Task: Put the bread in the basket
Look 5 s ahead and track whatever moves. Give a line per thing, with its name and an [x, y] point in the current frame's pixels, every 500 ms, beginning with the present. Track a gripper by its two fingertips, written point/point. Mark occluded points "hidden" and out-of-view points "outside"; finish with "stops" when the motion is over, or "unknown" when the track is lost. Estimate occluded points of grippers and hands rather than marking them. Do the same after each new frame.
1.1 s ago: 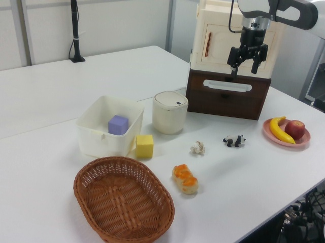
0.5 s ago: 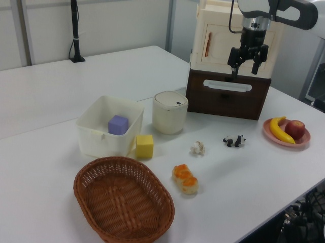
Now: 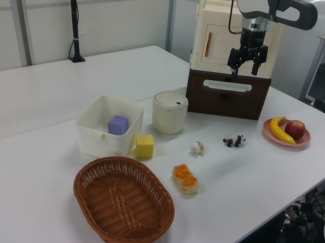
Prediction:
bread roll: [185, 179] [185, 179] [185, 179] [185, 179] [185, 179] [185, 178] [186, 173] [180, 150] [159, 150] [132, 180] [104, 206]
gripper: [253, 75]/[235, 79] [245, 86]/[227, 90] [237, 102]/[219, 105] [215, 123]/[196, 128] [201, 153]/[181, 160] [192, 176]/[171, 184] [187, 176]/[180, 178] [181, 148]/[177, 149] [158, 152]/[153, 153] [141, 176]/[125, 180] [145, 170]/[118, 178]

